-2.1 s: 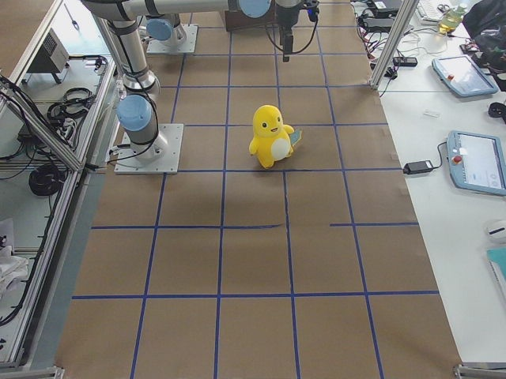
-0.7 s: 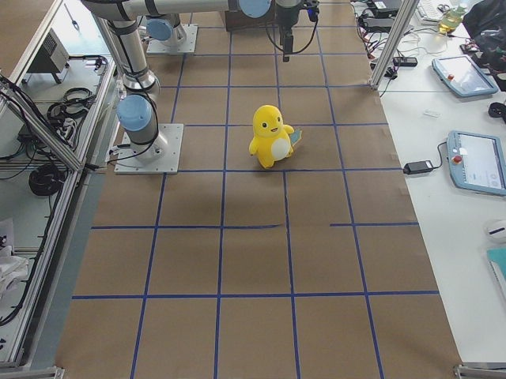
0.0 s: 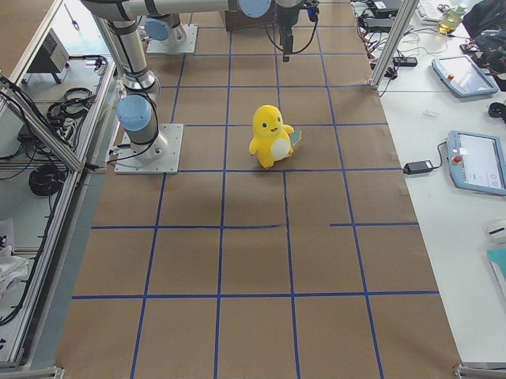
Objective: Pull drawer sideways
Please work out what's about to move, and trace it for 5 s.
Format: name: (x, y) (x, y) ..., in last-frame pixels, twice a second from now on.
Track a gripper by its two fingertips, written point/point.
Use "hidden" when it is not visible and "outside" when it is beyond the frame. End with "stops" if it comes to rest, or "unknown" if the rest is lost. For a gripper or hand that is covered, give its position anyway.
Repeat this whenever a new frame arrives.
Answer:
robot's left gripper: outside/(275, 12) outside/(272, 15) outside/(270, 14) outside/(265, 12) outside/(262, 9) outside/(260, 6) outside/(261, 5) outside/(262, 5) outside/(259, 5) stops

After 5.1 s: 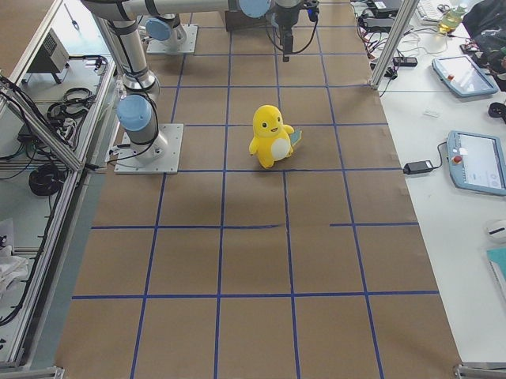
robot's left gripper: outside/(257, 2) outside outside/(258, 0) outside outside/(258, 1) outside/(258, 2) outside/(259, 3) outside/(260, 4) outside/(260, 5) stops

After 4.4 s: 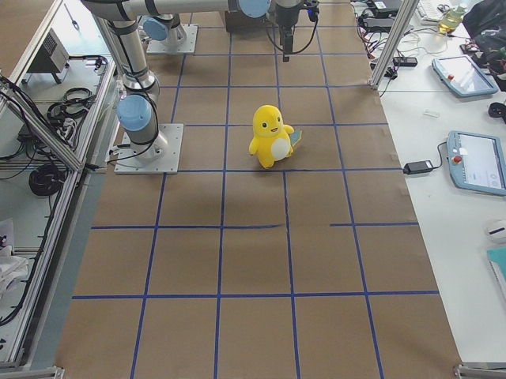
robot's left gripper: (262, 1)/(261, 5) (262, 3)/(261, 7) (264, 5)/(263, 10) (264, 6)/(263, 11) (265, 8)/(265, 12) (266, 8)/(265, 13) (267, 6)/(266, 14) (269, 2)/(266, 16) (271, 0)/(267, 15) outside outside

